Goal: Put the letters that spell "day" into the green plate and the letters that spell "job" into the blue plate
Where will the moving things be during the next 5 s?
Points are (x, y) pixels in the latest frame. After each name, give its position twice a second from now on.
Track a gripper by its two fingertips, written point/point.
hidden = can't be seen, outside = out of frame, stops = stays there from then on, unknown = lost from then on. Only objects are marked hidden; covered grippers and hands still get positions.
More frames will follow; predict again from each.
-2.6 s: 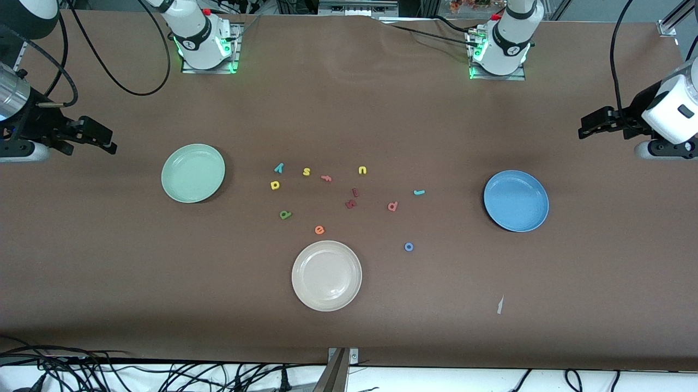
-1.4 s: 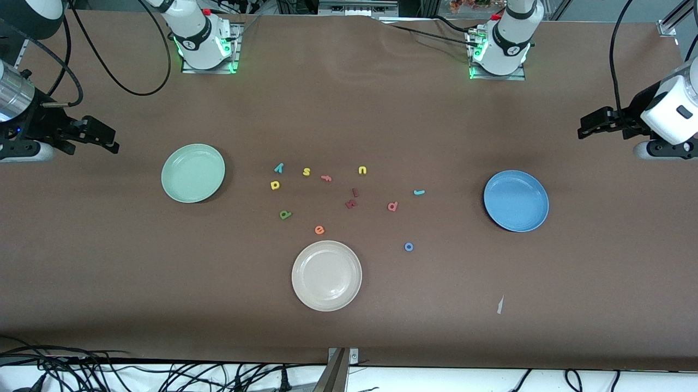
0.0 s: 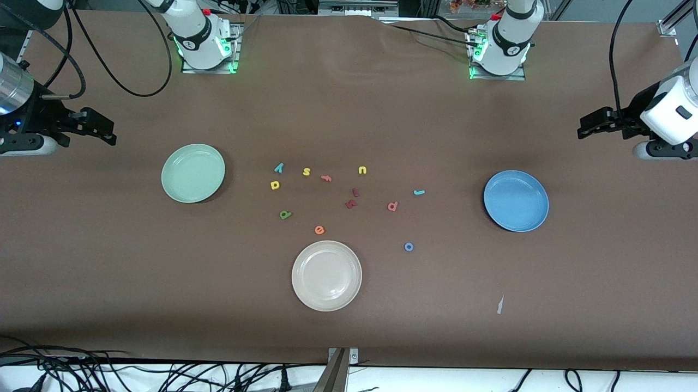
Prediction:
robot's right gripper: (70, 143)/(113, 142) (70, 143)/(113, 142) (70, 143)/(113, 142) (70, 143)/(113, 142) (71, 143)/(114, 142) (72, 143)/(114, 142) (72, 143)/(114, 142) (72, 143)/(114, 142) (72, 143)/(114, 141) (72, 143)/(114, 141) (98, 147)/(139, 143)

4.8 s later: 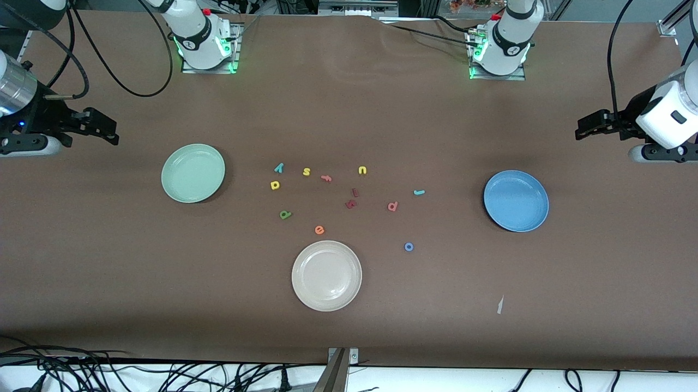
robot's left gripper: (577, 135)/(618, 136) (565, 149)/(603, 149) (500, 185)/(531, 173) (445, 212)/(466, 189) (412, 222)/(419, 195) (418, 216)/(418, 188) (420, 209)/(419, 190) (420, 204)/(419, 193) (421, 199)/(420, 196) stops
robot's right gripper: (74, 144)/(116, 142) (130, 163)/(167, 158) (189, 185)/(222, 184) (244, 189)/(273, 192) (258, 185)/(284, 192) (264, 186)/(284, 192) (267, 185)/(285, 190) (272, 188)/(281, 190) (252, 193)/(261, 195) (213, 184)/(223, 186) (199, 172)/(212, 173)

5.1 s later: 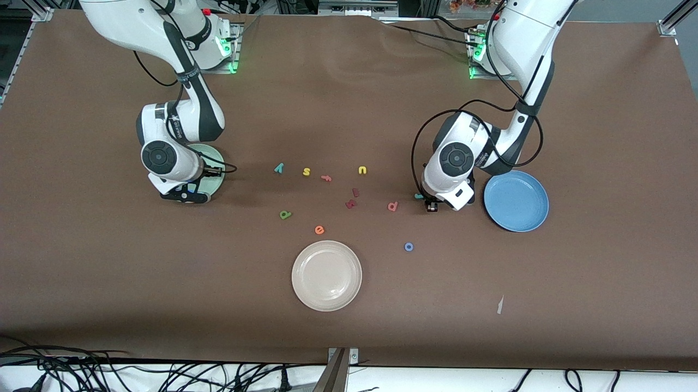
green letter a: (285, 215) (285, 215) (285, 215) hidden hidden hidden hidden hidden hidden hidden (192, 171)
robot's left gripper: (425, 198)/(425, 194) (423, 208)/(419, 184) (423, 205)/(418, 180) (423, 203)/(417, 179) (421, 201)/(416, 181) (420, 199)/(418, 190) (420, 197)/(419, 194) (420, 197)/(419, 194) (424, 202)/(423, 199) (433, 195)/(434, 192) (474, 191)/(477, 189)
robot's right gripper: (197, 172)/(213, 174) (206, 187)/(236, 189) (245, 206)/(274, 211) (265, 209)/(289, 224) (271, 208)/(289, 223) (275, 212)/(286, 221) (278, 213)/(285, 220) (281, 214)/(287, 219) (268, 213)/(275, 217) (209, 197)/(218, 200) (180, 173)/(188, 174)

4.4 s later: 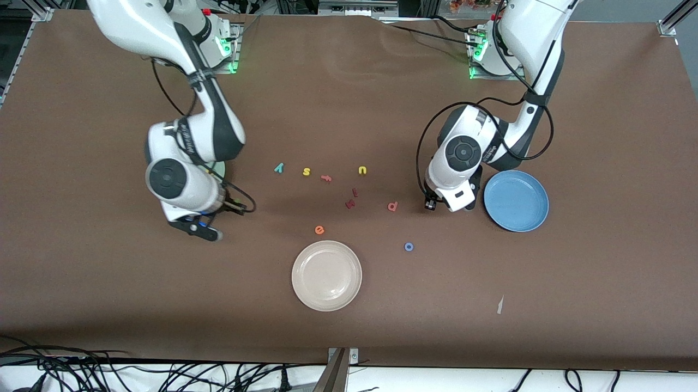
robot's left gripper: (428, 196)/(429, 193) (460, 191)/(462, 189) (518, 193)/(521, 192) (515, 201)/(525, 198) (479, 211)/(506, 199) (424, 215)/(451, 201) (404, 236)/(431, 224) (400, 238)/(427, 234) (401, 241)/(423, 239) (403, 243)/(418, 242) (405, 243)/(413, 242)
robot's right gripper: (226, 205)/(234, 208) (179, 174)/(187, 176) (185, 170)/(196, 172) (198, 166)/(227, 171) (257, 164)/(282, 176) (274, 168)/(287, 174) (276, 170)/(285, 174) (274, 167)/(284, 172) (273, 164)/(283, 169) (274, 163)/(285, 168) (282, 158)/(291, 165)

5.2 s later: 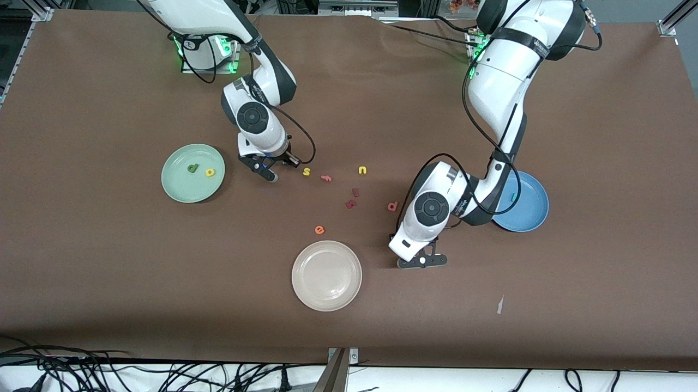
robot's left gripper: (406, 243)/(414, 243) (433, 244)/(441, 243) (481, 215)/(489, 216) (507, 197)/(516, 198) (462, 198)/(491, 202) (407, 205)/(436, 209) (384, 209)/(412, 213) (386, 208)/(408, 212) (390, 208)/(397, 209) (390, 208)/(397, 209) (386, 207)/(403, 208)
robot's right gripper: (284, 158)/(290, 163) (285, 160)/(287, 161) (233, 163)/(235, 164) (185, 173)/(187, 173) (169, 177)/(179, 177) (145, 167)/(178, 166) (107, 141)/(147, 139) (79, 169)/(116, 167) (55, 137)/(99, 135) (62, 139)/(105, 137) (60, 144)/(102, 142)

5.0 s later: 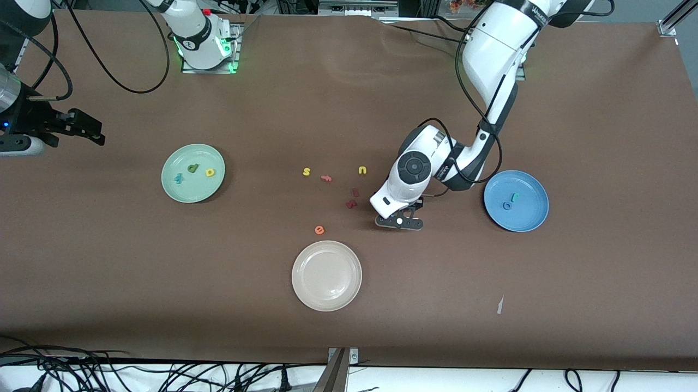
robot's left gripper: (386, 207)/(403, 208) (382, 203)/(399, 205) (385, 204)/(399, 205) (390, 205)/(398, 206) (444, 212)/(453, 212) (488, 203)/(497, 202) (513, 204)/(531, 203) (539, 198)/(575, 194) (579, 194)/(618, 185) (601, 150)/(641, 142) (588, 147)/(627, 140)

